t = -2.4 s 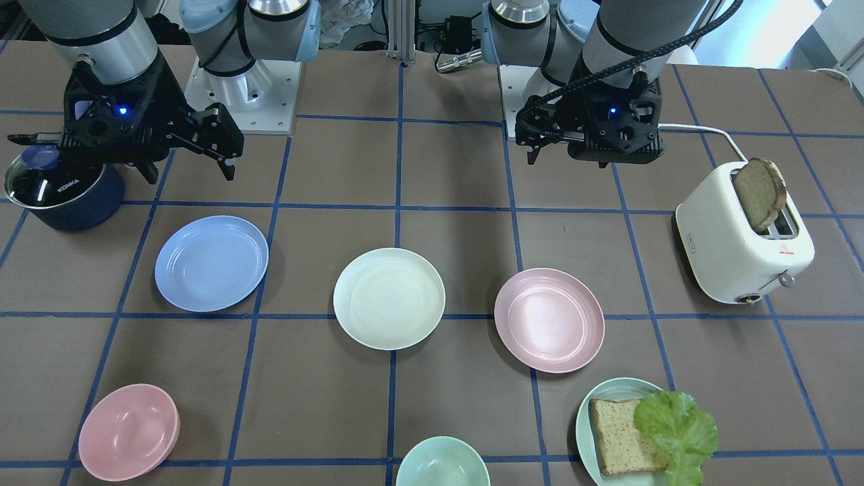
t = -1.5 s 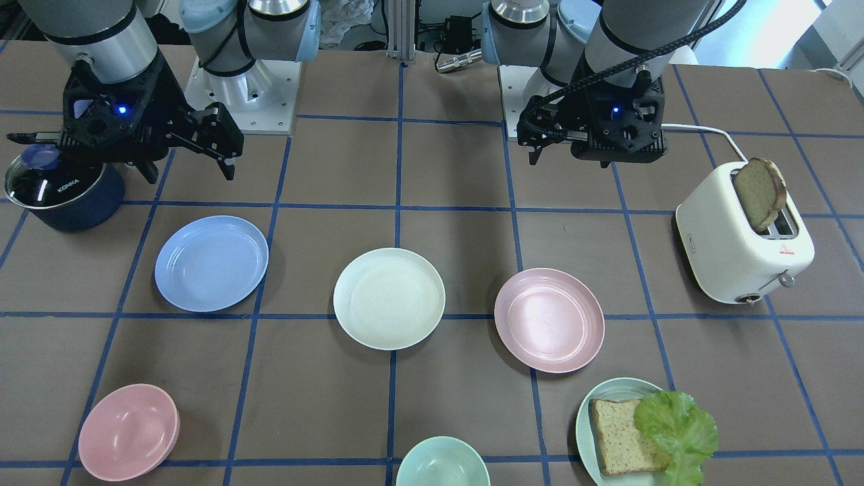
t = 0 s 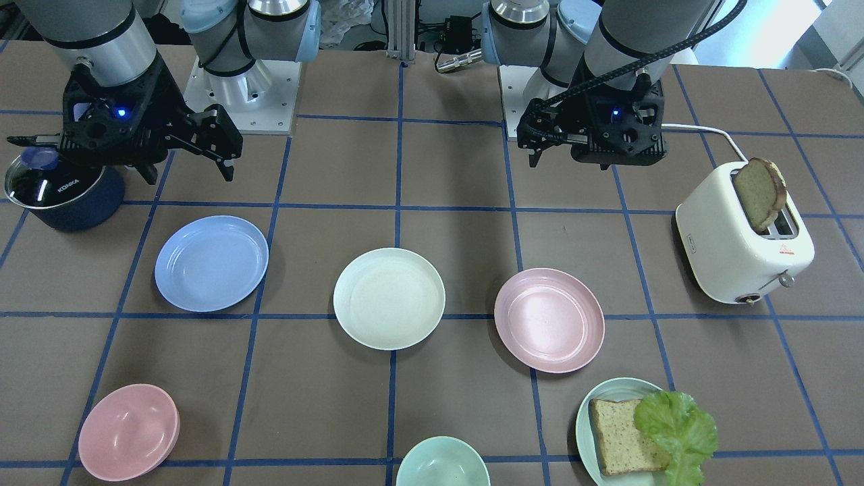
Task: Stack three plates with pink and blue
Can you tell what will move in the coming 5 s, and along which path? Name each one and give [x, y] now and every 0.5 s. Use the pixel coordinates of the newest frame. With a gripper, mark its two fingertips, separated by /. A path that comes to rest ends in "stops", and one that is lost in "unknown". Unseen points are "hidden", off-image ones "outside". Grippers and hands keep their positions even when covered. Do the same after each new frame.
pink plate: [549, 320] [549, 320] [549, 320] [549, 320] [549, 320] [549, 320] [527, 326] [503, 331] [459, 316] [414, 302] [394, 296]
robot's left gripper: [599, 165]/[535, 163] [592, 175]/[529, 174] [575, 229]/[515, 229] [553, 291]/[500, 292] [521, 317]/[480, 317] [511, 330]/[486, 329] [498, 333]/[496, 333] [450, 321]/[447, 321] [377, 296]/[374, 296] [345, 288]/[342, 288] [348, 290]/[338, 290]
robot's right gripper: [228, 176]/[159, 179] [230, 175]/[161, 178] [227, 176]/[159, 179] [226, 176]/[157, 179] [226, 182]/[158, 185] [210, 215]/[150, 213] [191, 240]/[138, 236] [173, 259]/[125, 256] [187, 265]/[145, 266] [182, 264]/[170, 265] [174, 264]/[166, 264]

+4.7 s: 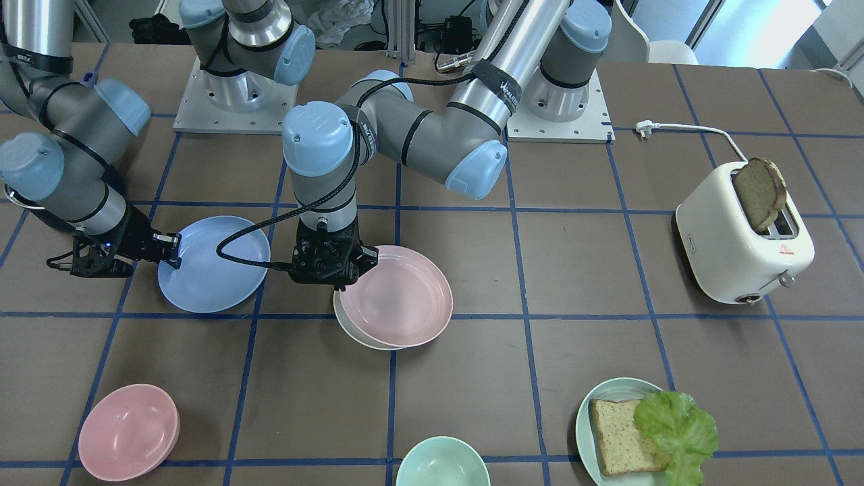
blue plate: [213, 263] [206, 268] [198, 273] [224, 278] [282, 284] [341, 290] [376, 294] [382, 295] [389, 297] stops
robot's left gripper: [343, 288]/[340, 288] [358, 293]/[332, 292] [425, 314]/[366, 311] [494, 272]/[432, 269] [530, 186]/[467, 184] [564, 189]/[501, 181] [568, 188]/[505, 181] [570, 187]/[506, 181] [578, 187]/[514, 182] [589, 186]/[524, 182] [590, 186]/[526, 182]
robot's right gripper: [179, 264]/[170, 264] [167, 264]/[160, 264] [147, 264]/[145, 264] [153, 270]/[151, 270] [217, 272]/[215, 271] [288, 272]/[285, 272] [335, 269]/[332, 269] [341, 273]/[338, 272] [339, 278]/[322, 275] [311, 285]/[260, 280] [287, 246]/[227, 242]

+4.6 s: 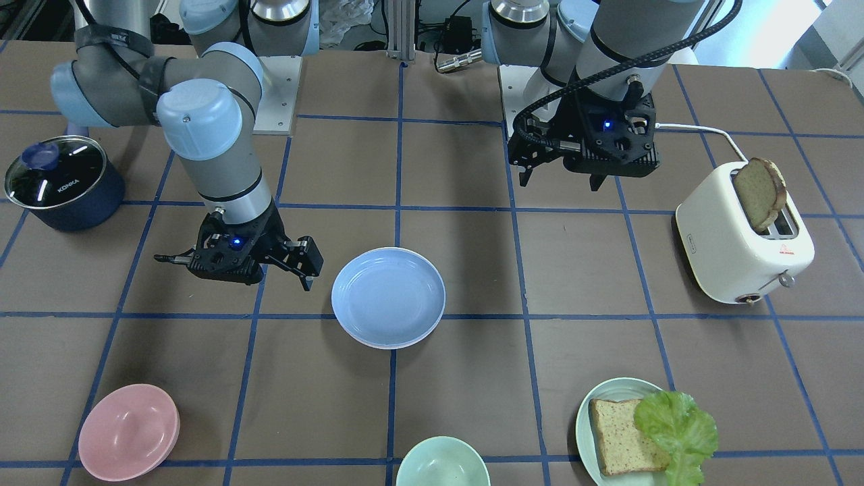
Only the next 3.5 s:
robot's right gripper: [307, 284]/[255, 279] [284, 236]/[222, 233] [251, 181]/[184, 179] [247, 170]/[179, 174] [246, 170]/[178, 173] [235, 172]/[166, 171] stops

